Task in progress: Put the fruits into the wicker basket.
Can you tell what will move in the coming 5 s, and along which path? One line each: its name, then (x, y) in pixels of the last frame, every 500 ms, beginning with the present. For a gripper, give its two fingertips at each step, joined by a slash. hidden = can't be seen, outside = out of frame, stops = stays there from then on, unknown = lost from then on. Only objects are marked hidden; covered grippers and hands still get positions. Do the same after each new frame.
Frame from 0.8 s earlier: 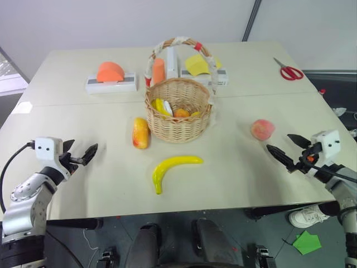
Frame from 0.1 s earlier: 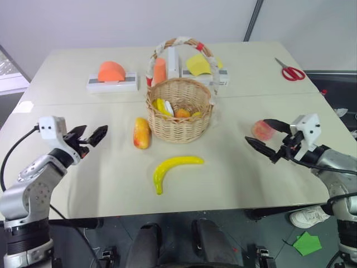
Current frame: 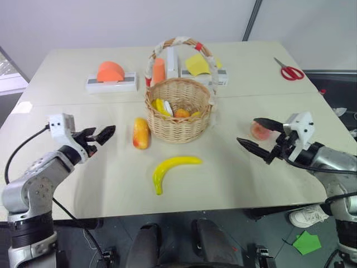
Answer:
orange-red mango: (141, 133) (141, 133) (141, 133) (155, 121) (169, 109) (178, 102) stops
yellow banana: (171, 168) (171, 168) (171, 168) (171, 168) (171, 168) (171, 168) (170, 164) (164, 135) (165, 116) (164, 104) (162, 104)
left gripper: (96, 128)/(115, 126) (132, 135)/(147, 130) (139, 138)/(147, 135) (147, 114)/(159, 118) (154, 89)/(171, 102) (150, 100)/(167, 120) (131, 137)/(143, 160) (120, 135)/(134, 156) (133, 133)/(146, 154) (152, 133)/(165, 157) (177, 138)/(187, 165)
right gripper: (253, 119)/(237, 138) (199, 126)/(190, 157) (189, 126)/(180, 158) (188, 132)/(181, 162) (188, 138)/(181, 166) (185, 147)/(180, 169) (182, 151)/(179, 164) (185, 124)/(179, 134) (194, 97)/(183, 115) (223, 95)/(209, 112) (269, 124)/(254, 130)

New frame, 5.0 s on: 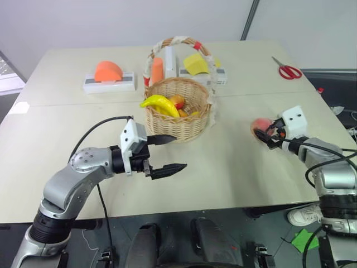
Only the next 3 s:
orange-red mango: (176, 103) (176, 103) (176, 103) (176, 103) (176, 103) (217, 98) (257, 94)
yellow banana: (162, 104) (162, 104) (162, 104) (165, 106) (161, 106) (202, 97) (242, 88)
pink peach: (263, 130) (255, 125) (185, 92) (192, 102) (190, 104) (231, 104) (271, 103)
wicker basket: (180, 100) (180, 100) (180, 100) (180, 100) (180, 100) (220, 96) (261, 91)
left gripper: (177, 138)/(187, 165) (169, 140)/(180, 165) (146, 134)/(159, 155) (146, 133)/(160, 154) (151, 118)/(167, 139) (151, 114)/(168, 133) (152, 109)/(169, 127)
right gripper: (269, 124)/(254, 130) (260, 120)/(247, 125) (191, 87)/(177, 98) (193, 88)/(176, 113) (217, 91)/(197, 100) (254, 92)/(240, 95) (291, 93)/(282, 89)

